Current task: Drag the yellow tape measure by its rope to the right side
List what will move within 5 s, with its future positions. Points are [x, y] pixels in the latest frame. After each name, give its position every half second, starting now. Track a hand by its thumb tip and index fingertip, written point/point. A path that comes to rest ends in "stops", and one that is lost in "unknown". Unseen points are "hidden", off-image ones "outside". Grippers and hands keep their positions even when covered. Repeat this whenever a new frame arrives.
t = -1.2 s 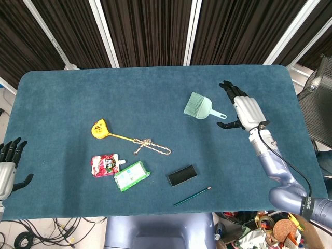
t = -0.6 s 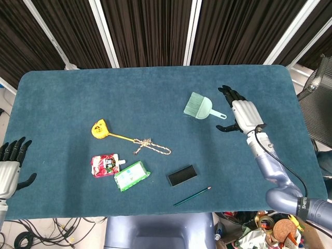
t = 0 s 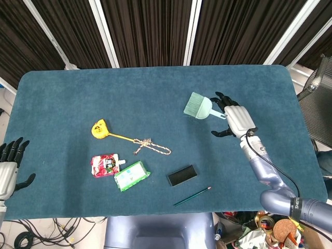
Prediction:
yellow tape measure: [101, 130] [101, 130] [101, 130] [101, 130] [101, 130] [101, 130] [101, 130] [101, 130] [101, 130] [106, 133] [125, 140]
knotted beige rope: [151, 146] [151, 146] [151, 146] [151, 146] [151, 146] [151, 146] [151, 146] [150, 146] [150, 146] [158, 143] [179, 138]
left robot hand: [34, 174]/[29, 141] [34, 174]/[27, 141] [33, 174]/[26, 141] [32, 174]/[25, 140] [31, 174]/[24, 140] [31, 174]/[23, 140] stops
right robot hand: [212, 132]/[210, 99] [196, 146]/[193, 119] [178, 154]/[175, 135] [169, 156]/[167, 141] [168, 157]/[167, 145] [168, 156]/[167, 147] [168, 155]/[168, 148] [167, 156]/[168, 150] [168, 155]/[169, 151] [177, 149]/[178, 146] [199, 140]/[200, 137]

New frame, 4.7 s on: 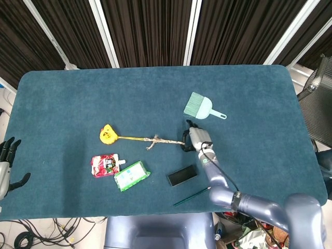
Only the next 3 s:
yellow tape measure: [109, 135] [135, 143] [190, 149] [218, 150] [234, 150] stops
knotted beige rope: [162, 141] [190, 136] [245, 129] [263, 127] [259, 126] [236, 127] [229, 127]
right robot hand: [182, 146]/[184, 143] [210, 136]/[212, 133] [264, 123]/[266, 120] [275, 123]/[277, 120] [268, 128]/[273, 110] [265, 142]/[273, 108] [276, 168]/[283, 134]

